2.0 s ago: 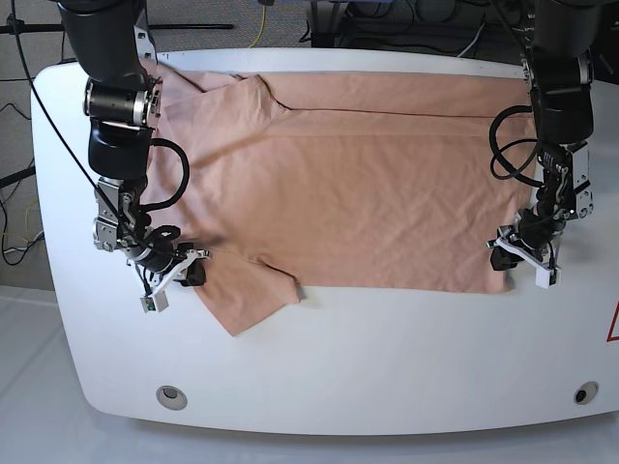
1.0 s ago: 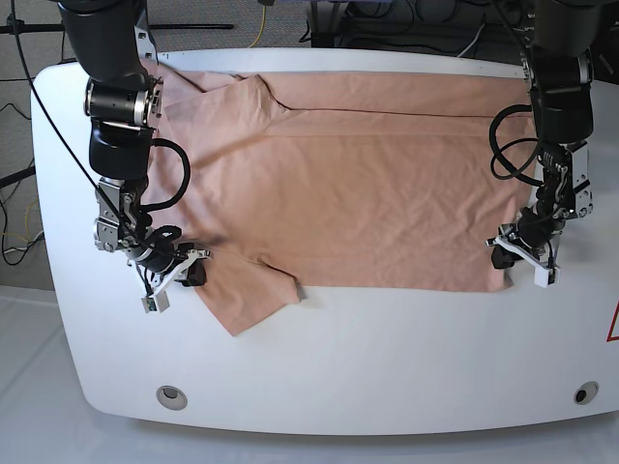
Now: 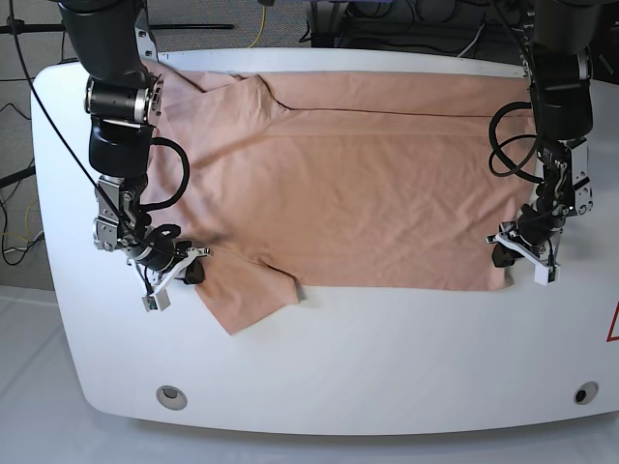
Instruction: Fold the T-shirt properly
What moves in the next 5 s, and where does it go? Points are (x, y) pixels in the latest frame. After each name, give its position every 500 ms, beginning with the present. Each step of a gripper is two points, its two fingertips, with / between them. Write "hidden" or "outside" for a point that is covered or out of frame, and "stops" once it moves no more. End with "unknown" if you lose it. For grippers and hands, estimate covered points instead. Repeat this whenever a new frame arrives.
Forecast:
peach T-shirt: (332, 185) (333, 181) (334, 172) (334, 164) (336, 156) (338, 150) (338, 143) (337, 138) (338, 133) (339, 129) (339, 124)
robot's left gripper: (502, 265)/(501, 266) (508, 261)/(507, 261) (509, 245)/(508, 245) (511, 244)/(510, 244) (521, 242)/(521, 242) (527, 232)/(527, 232) (530, 214)/(529, 214) (525, 208)/(524, 208) (524, 194)/(523, 194) (548, 176)/(547, 176) (551, 163)/(549, 162)
robot's right gripper: (200, 277)/(199, 277) (191, 280)/(191, 281) (189, 272)/(188, 273) (187, 251)/(186, 251) (176, 233)/(176, 233) (175, 219)/(174, 219) (175, 202)/(174, 203) (173, 184)/(172, 185) (158, 184)/(157, 184) (168, 171)/(167, 171) (167, 168)/(166, 169)

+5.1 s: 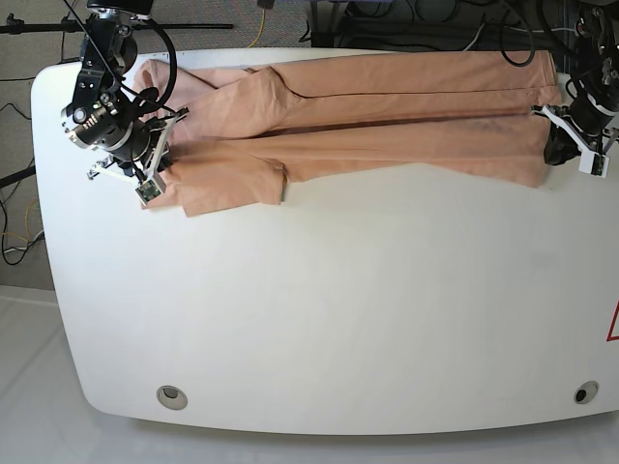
robot's left gripper: (554, 166)/(552, 165) (559, 161)/(542, 156) (571, 178)/(542, 170) (572, 201)/(538, 191) (549, 217)/(517, 207) (513, 199)/(511, 198) (515, 194)/(511, 192) (504, 192)/(502, 192) (504, 196)/(503, 196) (513, 203)/(492, 195) (514, 195)/(492, 188)
robot's right gripper: (166, 167)/(163, 169) (171, 161)/(146, 174) (171, 165)/(145, 178) (180, 185)/(153, 198) (186, 175)/(160, 187) (193, 168)/(168, 179) (191, 168)/(165, 179) (198, 167)/(172, 178) (205, 162)/(179, 174) (213, 158)/(188, 169) (241, 163)/(217, 176)

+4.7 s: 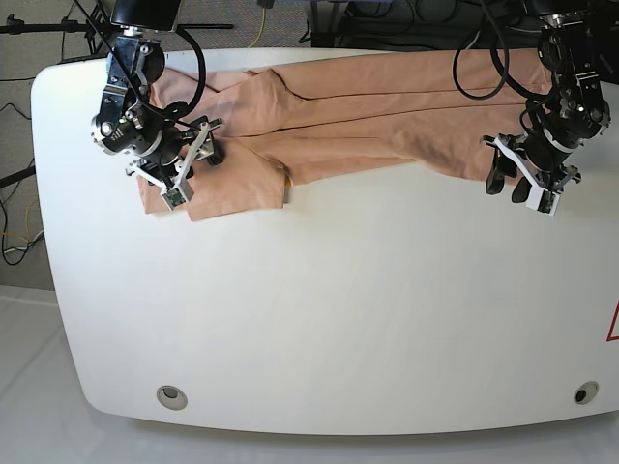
peach T-shirt: (342, 124) (354, 121) (356, 121) (356, 121) (362, 120) (369, 119) stops
robot's left gripper: (513, 202)/(492, 194) (519, 194)/(490, 185) (521, 199)/(511, 196) (508, 196)/(506, 196) (498, 185)/(495, 184) (490, 162)/(490, 162) (491, 160)/(490, 160) (484, 166)/(483, 166) (485, 185)/(484, 184) (488, 135)/(487, 135) (547, 113)/(547, 113)
robot's right gripper: (218, 161)/(193, 172) (247, 162)/(223, 175) (240, 171)/(215, 185) (211, 181)/(184, 191) (231, 178)/(212, 185) (243, 168)/(240, 169) (243, 167)/(237, 169) (246, 172)/(242, 174) (241, 178)/(237, 180) stops

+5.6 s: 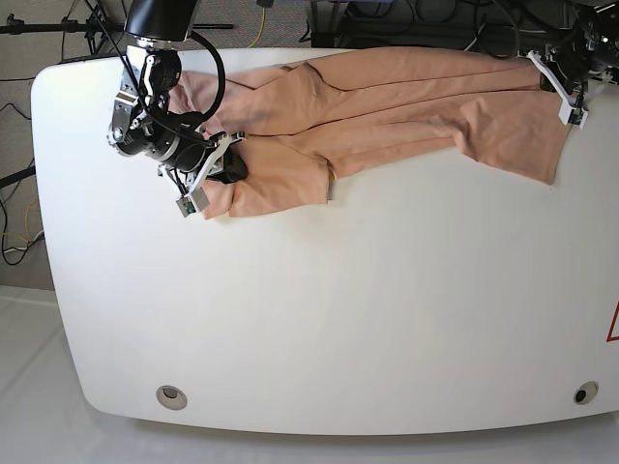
peach T-shirt: (368, 119) (368, 129) (368, 138) (362, 160) (355, 176) (348, 187) (349, 193) (356, 195) (361, 194) stops
robot's left gripper: (545, 90)/(545, 90) (530, 121)/(529, 121) (519, 151)/(519, 151) (510, 172)/(509, 172) (502, 182)/(502, 182) (504, 188)/(503, 188) (508, 195)/(508, 195) (513, 198)/(512, 197) (519, 197)/(519, 197) (521, 215)/(520, 214) (534, 216)/(533, 215)
robot's right gripper: (243, 177)/(238, 179) (242, 174)/(238, 176) (242, 176)/(237, 178) (237, 201)/(232, 201) (228, 216)/(223, 216) (209, 221)/(205, 220) (202, 223)/(198, 223) (202, 232)/(198, 231) (197, 245)/(193, 244) (215, 251)/(187, 249) (225, 271)/(197, 268)

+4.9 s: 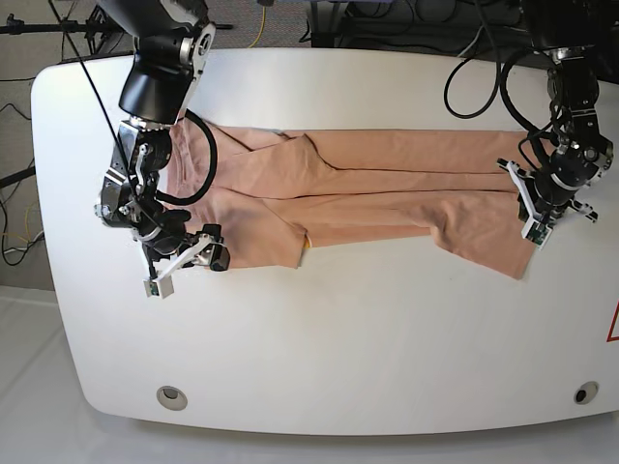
robot's left gripper: (526, 221)/(525, 220) (563, 209)/(563, 209) (563, 194)/(563, 194) (562, 194)/(562, 194) (557, 192)/(557, 192) (557, 193)/(557, 193) (557, 194)/(557, 194) (545, 193)/(545, 193) stops
robot's right gripper: (223, 269)/(195, 267) (227, 276)/(201, 271) (231, 276)/(205, 274) (240, 275)/(214, 274) (230, 270)/(229, 270) (230, 269)/(229, 269) (227, 269)/(226, 269) (236, 241)/(235, 241) (235, 218)/(234, 218) (234, 190)/(233, 190) (234, 175)/(218, 180)

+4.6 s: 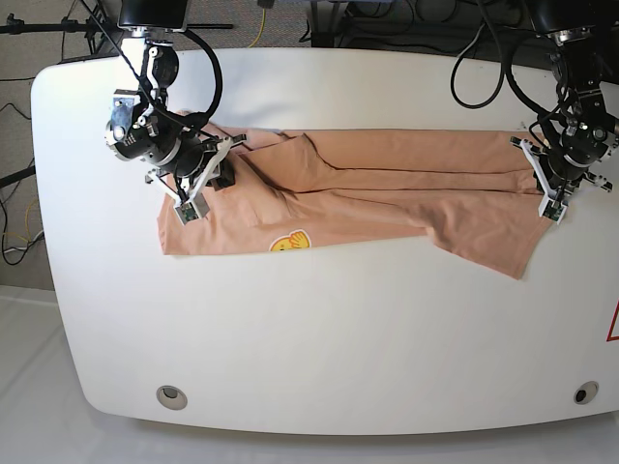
robot's left gripper: (542, 192)/(542, 191) (543, 192)/(543, 192) (566, 199)/(566, 199) (579, 198)/(579, 198) (586, 197)/(586, 197) (575, 235)/(575, 235) (561, 261)/(561, 261) (566, 282)/(540, 274) (547, 265)/(519, 259) (540, 258)/(513, 254) (538, 258)/(511, 254)
robot's right gripper: (231, 185)/(230, 185) (242, 173)/(210, 183) (242, 185)/(212, 196) (280, 203)/(275, 206) (294, 191)/(294, 192) (293, 191)/(293, 191) stops

